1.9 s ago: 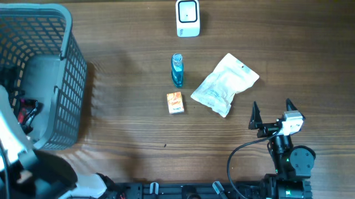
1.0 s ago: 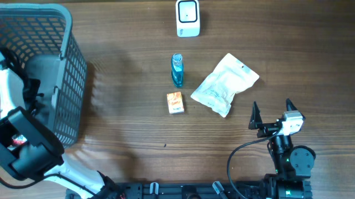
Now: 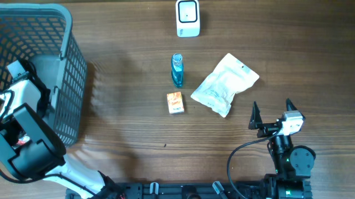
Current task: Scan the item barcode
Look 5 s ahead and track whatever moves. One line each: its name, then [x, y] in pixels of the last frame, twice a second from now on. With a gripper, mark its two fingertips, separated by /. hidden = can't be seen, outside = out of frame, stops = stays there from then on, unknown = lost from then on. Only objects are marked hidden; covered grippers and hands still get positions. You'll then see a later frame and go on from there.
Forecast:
grey plastic basket: [38, 76] [44, 79] stops
black and red packet: hidden hidden [65, 84] [65, 84] [65, 84] [65, 84] [65, 84] [65, 67] [69, 25] [184, 30] [221, 56]
pink tissue pack: [23, 139] hidden hidden hidden [43, 143] hidden hidden hidden [43, 143] stops
robot's left gripper: [38, 110]/[38, 110] [56, 73]/[56, 73] [27, 55]/[27, 55] [17, 80]/[34, 56] [16, 66]/[43, 46] [51, 92]/[70, 79] [62, 94]/[71, 88] [51, 74]/[52, 73] [45, 19]/[46, 19] [200, 42]/[200, 42] [221, 68]/[221, 69]

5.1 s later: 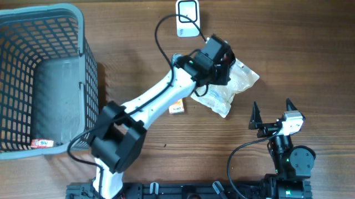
black and red packet: [229, 61] [232, 82] stops
pink tissue pack: [43, 143] [43, 143] [43, 143] [43, 143] [43, 143] [43, 143] [44, 143] [48, 141] [43, 117] [69, 68] [149, 54]
robot's left gripper: [223, 73]/[223, 73] [218, 77]/[234, 79] [147, 32]/[170, 30] [13, 84]/[32, 63] [38, 129]/[42, 107] [40, 141]/[42, 118] [39, 147]/[43, 126] [46, 145]/[49, 132] [45, 131]/[45, 130] [30, 47]/[30, 47] [179, 53]/[179, 53]

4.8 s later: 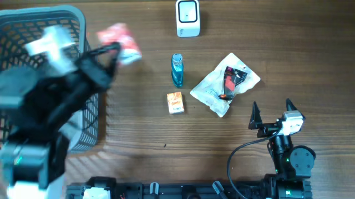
pink tissue pack: [120, 44] [192, 70] [219, 82] [213, 76] hidden hidden [193, 93] stops
robot's left gripper: [119, 45]/[120, 44] [216, 74]/[216, 74] [209, 80]/[228, 84] [211, 76]/[221, 80] [211, 78]/[222, 83] [207, 75]/[228, 85] [206, 75]/[231, 87] [142, 50]/[161, 51] [110, 95]/[110, 95] [86, 105]/[86, 105] [77, 91]/[77, 91]

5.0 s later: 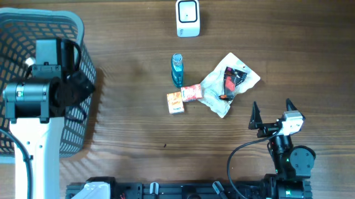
robot's left gripper: [77, 91]/[77, 91] [97, 50]/[97, 50] [90, 43]/[90, 43] [81, 38]/[81, 38] [78, 44]/[78, 44] [108, 57]/[135, 45] [126, 69]/[157, 63] [117, 71]/[147, 60] [118, 69]/[147, 58] [118, 69]/[147, 57] [103, 46]/[133, 31]
robot's right gripper: [254, 103]/[285, 99] [254, 103]/[285, 99] [254, 103]/[285, 99] [254, 103]/[285, 99] [254, 103]/[285, 99] [254, 103]/[285, 99] [254, 103]/[285, 99] [247, 106]/[270, 96] [253, 85]/[280, 70] [207, 64]/[220, 63] [194, 76]/[216, 77]

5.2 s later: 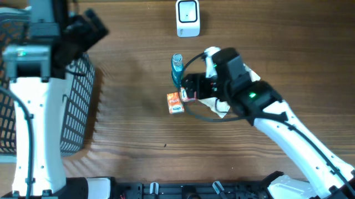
blue mouthwash bottle: [177, 71] [177, 71] [177, 71] [177, 71] [177, 71] [176, 66] [174, 58] [174, 56] [174, 56] [175, 56] [177, 60]
robot's left gripper: [72, 45]/[99, 24] [80, 46]/[106, 30] [108, 55]/[131, 45] [108, 57]/[135, 46] [108, 57]/[135, 46] [108, 57]/[135, 46] [107, 57]/[134, 46] [98, 61]/[125, 45] [134, 28]/[134, 28] [163, 37]/[163, 37] [160, 50]/[160, 50]
robot's right gripper: [182, 82]/[203, 79] [170, 83]/[190, 78] [175, 85]/[182, 85] [172, 85]/[181, 86] [175, 75]/[187, 75] [180, 69]/[197, 68] [177, 69]/[197, 67] [176, 48]/[201, 56] [184, 50]/[208, 61] [189, 62]/[206, 66] [187, 65]/[204, 68]

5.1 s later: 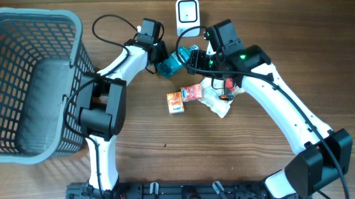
blue mouthwash bottle: [177, 61] [182, 65] [186, 65] [192, 66] [191, 66] [192, 66] [192, 66] [192, 66] [192, 66] [191, 63] [189, 51]
robot's left gripper: [161, 55]/[161, 55] [169, 58]/[169, 58] [176, 69]/[176, 69] [171, 66]/[171, 66] [137, 65]/[160, 53] [136, 72]/[158, 58] [126, 73]/[146, 56] stops
robot's right gripper: [187, 65]/[204, 69] [186, 64]/[205, 68] [187, 64]/[207, 68] [188, 65]/[213, 65] [183, 52]/[206, 43] [182, 65]/[202, 53] [181, 71]/[200, 60] [179, 70]/[198, 60] [182, 70]/[198, 63] [184, 68]/[199, 62] [179, 43]/[196, 38]

